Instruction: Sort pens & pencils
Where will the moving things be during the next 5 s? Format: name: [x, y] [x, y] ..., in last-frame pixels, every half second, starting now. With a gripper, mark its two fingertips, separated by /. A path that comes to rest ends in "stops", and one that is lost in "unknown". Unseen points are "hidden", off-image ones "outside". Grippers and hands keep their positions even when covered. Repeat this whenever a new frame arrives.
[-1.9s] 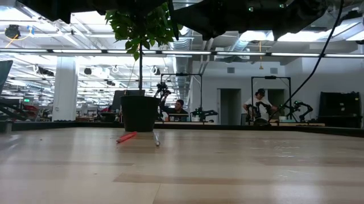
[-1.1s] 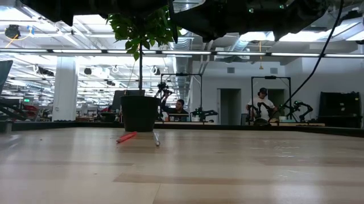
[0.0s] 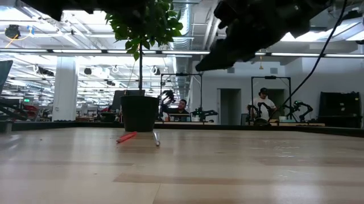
robot's left gripper: outside outside outside outside outside outside [63, 12]/[58, 2] [124, 65]/[127, 63] [125, 81]/[130, 78] [127, 120]/[133, 119] [129, 119]/[135, 118]
robot's right gripper: [203, 62]/[197, 67] [202, 66]/[197, 71] [209, 60]/[202, 66] [220, 30]/[210, 40] [220, 36]/[211, 46] [220, 36]/[210, 46] [224, 35]/[213, 45] [219, 64]/[212, 68] [215, 70]/[211, 73] stops

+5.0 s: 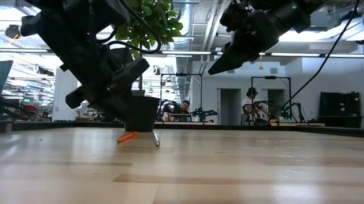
orange pencil: [127, 137] [127, 137] [123, 137] [123, 137] [120, 137] [117, 137] [116, 136] [118, 120] [130, 66] [124, 36] [133, 28]
robot's left gripper: [129, 119]/[135, 118] [128, 121]/[134, 120] [129, 136]/[135, 136] [121, 139]/[126, 139] [119, 141]/[124, 142] [123, 142]/[124, 142] [125, 138]/[125, 138] [130, 121]/[130, 121] [146, 67]/[146, 67] [134, 26]/[134, 26] [135, 29]/[135, 29]
robot's right gripper: [213, 68]/[210, 72] [211, 66]/[208, 70] [210, 64]/[207, 68] [210, 64]/[207, 68] [210, 64]/[207, 68] [210, 64]/[207, 68] [210, 64]/[207, 68] [210, 64]/[207, 68] [244, 25]/[231, 33] [251, 31]/[245, 34] [205, 23]/[205, 28]

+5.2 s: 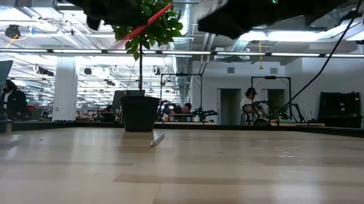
orange pencil: [142, 28] [173, 96] [203, 132] [210, 138] [210, 138] [210, 138] [210, 138] [214, 138] [214, 138] [214, 137] [217, 138]
white pencil: [158, 139] [158, 139] [166, 140] stops
robot's left gripper: [145, 24]/[145, 24] [154, 20]/[154, 19] [149, 40]/[149, 40] [150, 37]/[150, 37] stops
robot's right gripper: [199, 23]/[199, 28] [194, 17]/[195, 23] [218, 73]/[216, 75] [236, 94]/[232, 98] [219, 117]/[219, 120] [218, 118]/[218, 123] [217, 128]/[221, 129] [211, 140]/[215, 139] [213, 144]/[216, 141] stops

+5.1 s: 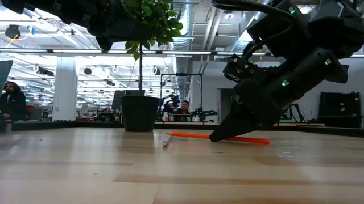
orange pencil: [218, 138] [218, 138] [217, 137] [216, 137] [215, 135] [215, 133] [216, 109] [219, 65] [221, 47] [266, 21] hidden
robot's left gripper: [150, 37]/[150, 37] [150, 38]/[150, 38] [149, 40]/[149, 40] [149, 40]/[149, 40] [149, 40]/[149, 40] [148, 43]/[148, 43] [148, 44]/[148, 44] [146, 49]/[146, 49] stops
robot's right gripper: [215, 143]/[216, 142] [214, 141]/[214, 141] [211, 138]/[211, 138] [210, 138]/[211, 137] [210, 137]/[211, 137] [210, 137]/[210, 136] [208, 112]/[209, 113] [215, 63]/[215, 64] [217, 46]/[217, 47] [238, 24]/[237, 27] outside

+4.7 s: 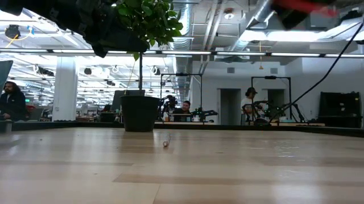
robot's left gripper: [146, 49]/[146, 49] [145, 49]/[145, 49] [141, 57]/[141, 57] [141, 57]/[141, 57] [141, 58]/[141, 58] [131, 74]/[131, 74] [126, 81]/[126, 81] [125, 109]/[125, 109] [131, 129]/[131, 129] [137, 121]/[137, 121] [144, 118]/[144, 118]
robot's right gripper: [274, 0]/[271, 4] outside outside outside outside [257, 66]/[259, 68] [212, 92]/[214, 94] [200, 96]/[203, 98] [204, 102]/[207, 104] [204, 101]/[207, 103] [211, 95]/[213, 96]

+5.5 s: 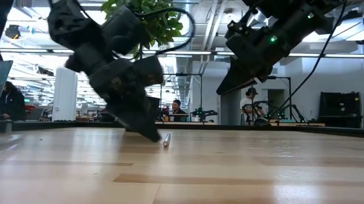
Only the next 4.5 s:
white pencil: [167, 140] [169, 140] [171, 140] [178, 140] [195, 139] [213, 139] [220, 139] stops
robot's left gripper: [154, 141]/[154, 141] [172, 131]/[172, 131] [160, 139]/[160, 139] [163, 136]/[163, 136] [167, 135]/[167, 135] [195, 150]/[195, 150] [196, 108]/[196, 108] [173, 108]/[173, 107] [156, 83]/[156, 81] [170, 61]/[169, 58]
robot's right gripper: [218, 92]/[220, 92] [229, 93]/[232, 93] [247, 76]/[249, 77] [248, 76]/[250, 77] [248, 76]/[250, 77] [251, 77]/[252, 77] [253, 90]/[255, 90] [246, 106]/[247, 105] [253, 84]/[252, 85] [254, 90]/[253, 92]

